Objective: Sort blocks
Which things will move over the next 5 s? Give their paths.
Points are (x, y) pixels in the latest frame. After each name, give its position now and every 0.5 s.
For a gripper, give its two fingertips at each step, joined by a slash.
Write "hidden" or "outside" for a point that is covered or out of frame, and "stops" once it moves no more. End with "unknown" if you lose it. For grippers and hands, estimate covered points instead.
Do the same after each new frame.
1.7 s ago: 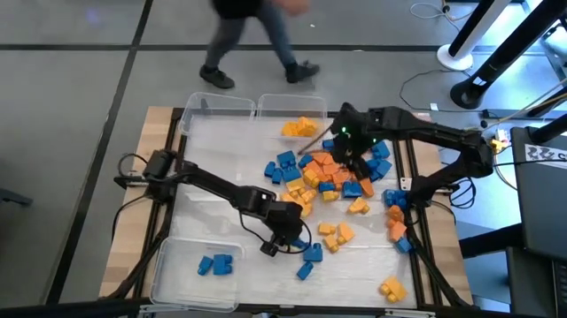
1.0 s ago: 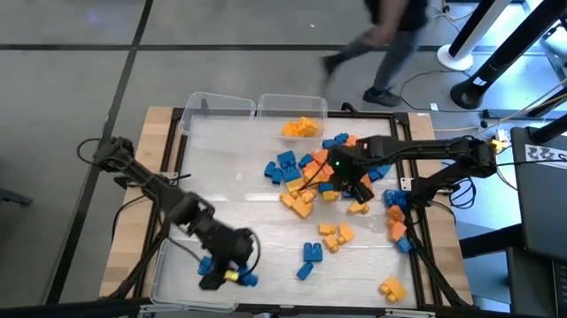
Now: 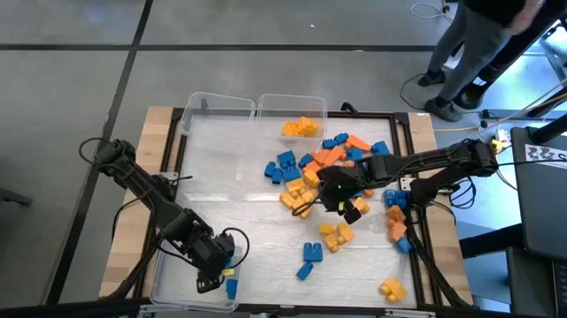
robot's left gripper: (214, 265)/(215, 278) (229, 232)/(228, 245) (245, 194)/(245, 208) (246, 188)/(247, 201) (246, 188)/(247, 202) (253, 192)/(253, 205) (273, 194)/(272, 207) (276, 203)/(275, 216) (279, 205)/(279, 218) (284, 209)/(285, 221) (287, 212)/(287, 224)
robot's right gripper: (326, 212)/(319, 200) (325, 225)/(320, 211) (323, 230)/(320, 217) (323, 233)/(321, 220) (326, 233)/(324, 221) (325, 232)/(324, 224) (319, 214)/(316, 206) (312, 162)/(309, 154) (308, 127)/(307, 119) (307, 124)/(306, 113) (326, 130)/(324, 118)

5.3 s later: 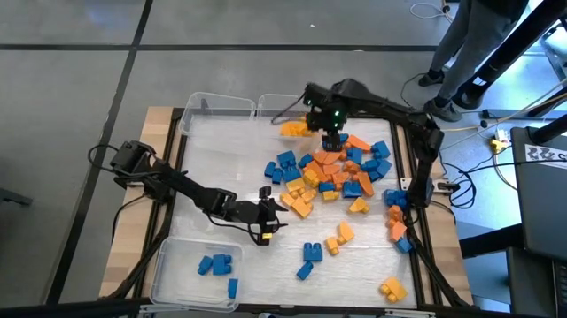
robot's right gripper: (326, 145)/(325, 133) (321, 163)/(320, 151) (314, 174)/(314, 163) (309, 177)/(313, 166) (307, 178)/(313, 168) (307, 176)/(313, 166) (306, 178)/(312, 168) (307, 183)/(312, 173) (308, 184)/(311, 178) (303, 182)/(306, 175) (292, 136)/(295, 128)

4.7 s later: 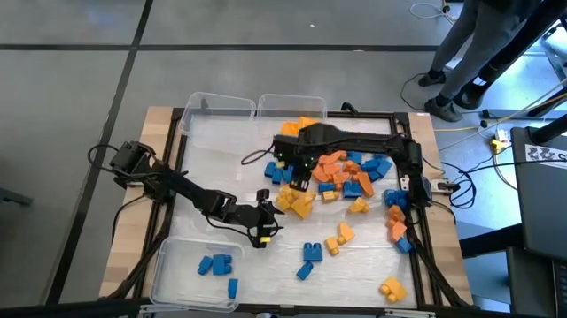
robot's left gripper: (284, 215)/(283, 227) (284, 215)/(284, 227) (284, 214)/(284, 227) (284, 214)/(284, 227) (284, 214)/(284, 227) (286, 207)/(286, 218) (285, 198)/(281, 209) stops
robot's right gripper: (300, 173)/(302, 166) (291, 118)/(295, 110) (293, 118)/(296, 111) (291, 123)/(297, 109) (293, 126)/(297, 111) (308, 127)/(307, 108) (330, 145)/(328, 125) (345, 166)/(347, 147) (338, 185)/(340, 167) (330, 198)/(330, 181) (330, 198)/(331, 181)

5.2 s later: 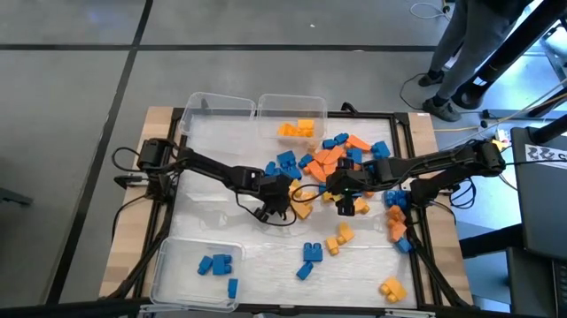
large blue block: (313, 253) (313, 253) (313, 253) (313, 253) (313, 253) (313, 253) (313, 253) (312, 249) (312, 245) (312, 241) (311, 240)
robot's left gripper: (286, 202)/(281, 210) (288, 203)/(280, 212) (284, 205)/(279, 213) (292, 204)/(289, 210) (306, 165)/(305, 172) (295, 108)/(298, 114) (288, 103)/(294, 110) stops
robot's right gripper: (330, 198)/(331, 181) (330, 198)/(330, 181) (330, 199)/(330, 181) (333, 202)/(331, 185) (338, 227)/(333, 209) (326, 244)/(321, 227) (318, 269)/(312, 250) (318, 268)/(314, 250) (316, 257)/(314, 240) stops

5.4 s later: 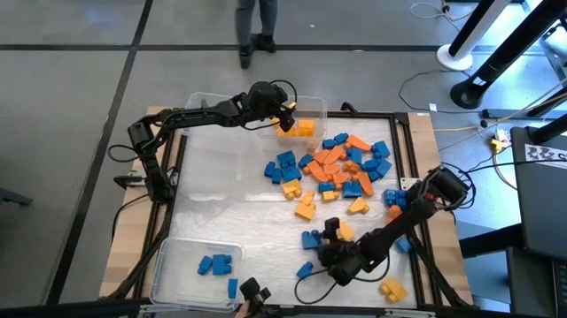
large blue block: (311, 239) (309, 240) (307, 240) (298, 230) (286, 213) (279, 212) (281, 210) (279, 204) (278, 203) (277, 203) (261, 213)
robot's left gripper: (288, 101)/(295, 110) (288, 101)/(295, 110) (290, 97)/(297, 107) (282, 152)/(283, 165) (276, 195)/(273, 210) (279, 201)/(276, 216) (280, 202)/(277, 217) (280, 200)/(277, 215) (280, 198)/(279, 206) (280, 199)/(278, 207) (274, 198)/(272, 206)
robot's right gripper: (315, 245)/(314, 234) (313, 236)/(312, 230) (310, 234)/(310, 233) (304, 227)/(304, 227) (290, 208)/(290, 207) (282, 207)/(282, 206) (282, 202)/(282, 201) (279, 197)/(279, 196) (279, 197)/(279, 196) (278, 203)/(278, 199) (284, 205)/(282, 194)

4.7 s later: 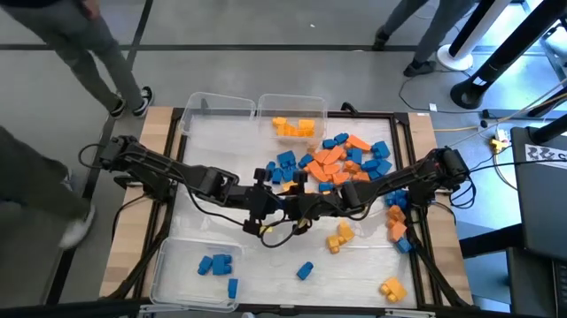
large blue block: (276, 203) (250, 220) (223, 243) (204, 263) (199, 271) (194, 279) stops
robot's left gripper: (279, 198)/(277, 206) (264, 200)/(263, 209) (222, 243)/(219, 254) (211, 257)/(210, 269) (208, 252)/(208, 266) (214, 247)/(213, 261) (217, 243)/(216, 258) (218, 242)/(217, 257) (223, 236)/(222, 251) (231, 222)/(232, 237) (244, 208)/(248, 222)
robot's right gripper: (277, 205)/(278, 196) (295, 201)/(294, 189) (320, 198)/(317, 187) (320, 197)/(317, 187) (339, 176)/(338, 165) (345, 159)/(345, 149) (351, 170)/(351, 161) (348, 169)/(348, 161) (348, 170)/(349, 164) (344, 165)/(344, 159) (328, 151)/(328, 145)

